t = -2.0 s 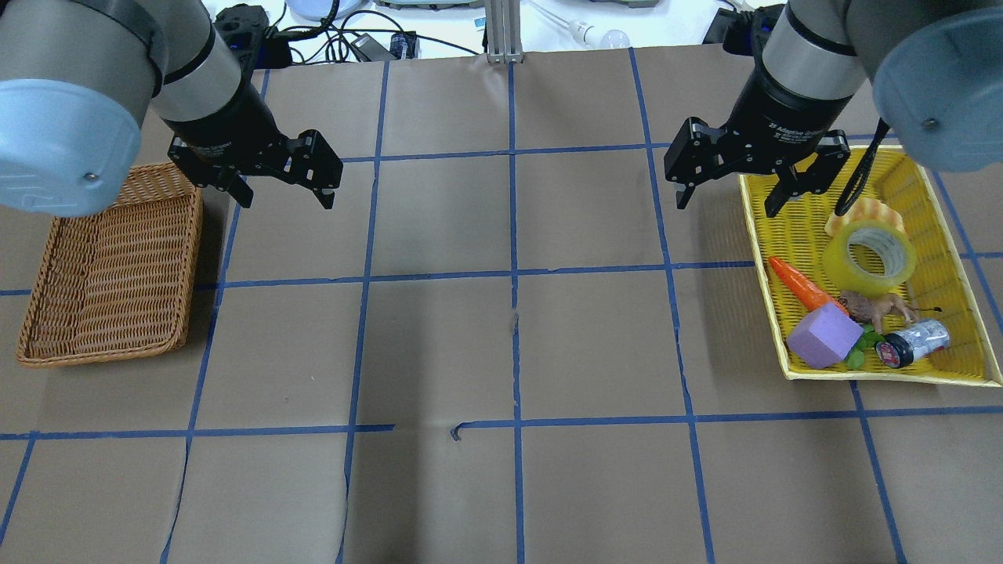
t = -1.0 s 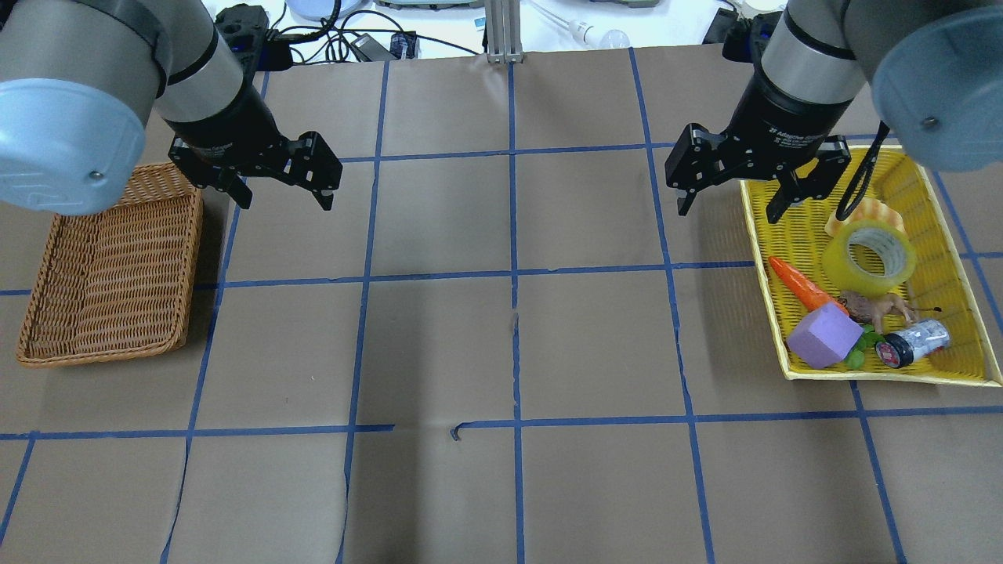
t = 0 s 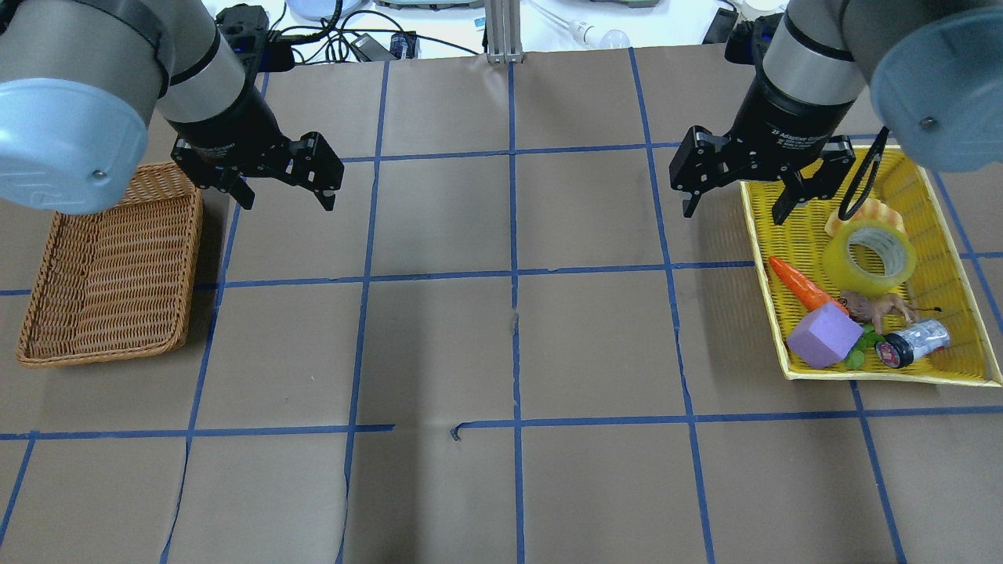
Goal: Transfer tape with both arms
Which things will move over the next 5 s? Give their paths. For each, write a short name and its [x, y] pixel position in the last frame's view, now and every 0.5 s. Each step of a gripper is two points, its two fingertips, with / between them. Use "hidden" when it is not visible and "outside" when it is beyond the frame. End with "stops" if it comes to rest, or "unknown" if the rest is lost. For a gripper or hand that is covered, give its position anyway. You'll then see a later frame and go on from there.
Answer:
yellow tape roll: [870, 258] [870, 258] [870, 258] [870, 258] [870, 258] [871, 258] [879, 251] [820, 246] [671, 243] [532, 267] [482, 306]
robot's right gripper: [689, 212]/[771, 218] [691, 210]/[773, 217] [748, 186]/[831, 192] [831, 167]/[903, 177] [823, 203]/[887, 215] [818, 234]/[878, 248] [836, 246]/[852, 250] [841, 208]/[856, 212] [670, 191]/[683, 198] [503, 239]/[513, 247] [447, 284]/[456, 294]

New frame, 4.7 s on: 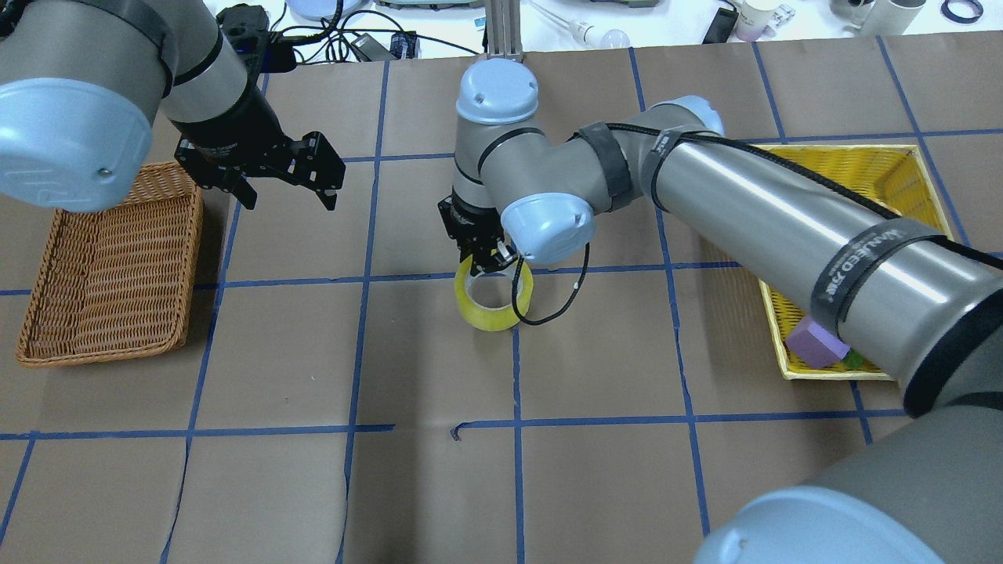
yellow tape roll: [494, 291] [473, 317] [470, 321] [470, 321] [470, 321] [470, 321] [470, 321] [468, 317] [434, 278] [322, 241] [188, 247]
robot's left gripper: [256, 203]/[330, 203] [257, 203]/[330, 203] [258, 204]/[331, 204] [301, 235]/[371, 229] [367, 270]/[431, 264] [397, 297]/[455, 293] [417, 318]/[469, 316] [434, 322]/[457, 320] [409, 288]/[422, 286] [301, 237]/[315, 237] [133, 245]/[146, 248]
robot's right gripper: [469, 262]/[477, 271] [442, 289]/[455, 303] [496, 219]/[537, 254] [613, 177]/[676, 198] [673, 162]/[742, 176] [685, 153]/[756, 168] [686, 148]/[758, 163] [690, 149]/[765, 164] [694, 164]/[770, 179] stops

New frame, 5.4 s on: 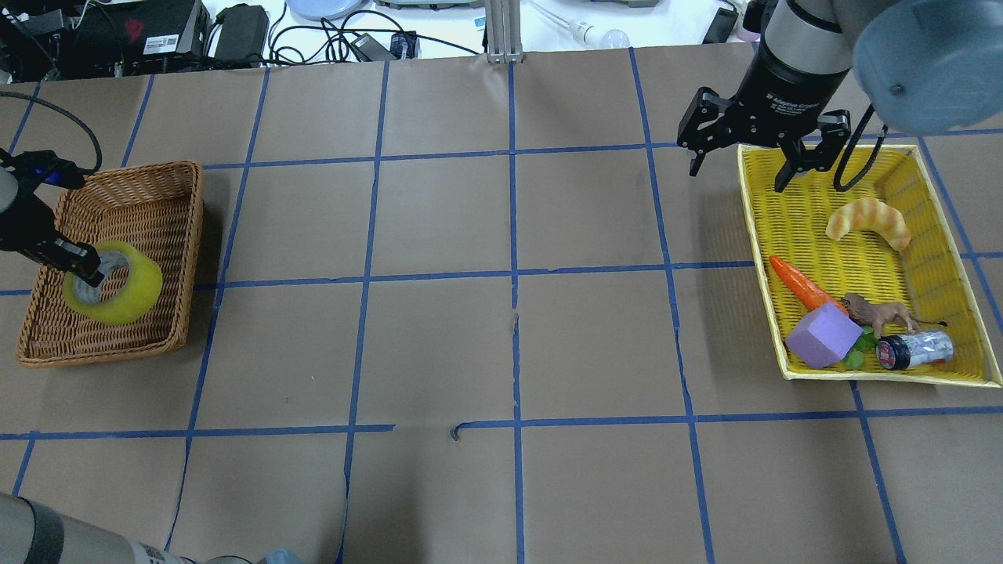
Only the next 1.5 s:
yellow tape roll: [113, 284] [121, 286] [128, 289] [135, 291]
robot's left gripper: [85, 276]/[97, 279] [101, 282]/[115, 286] [46, 216]/[103, 232] [113, 187]/[179, 191]

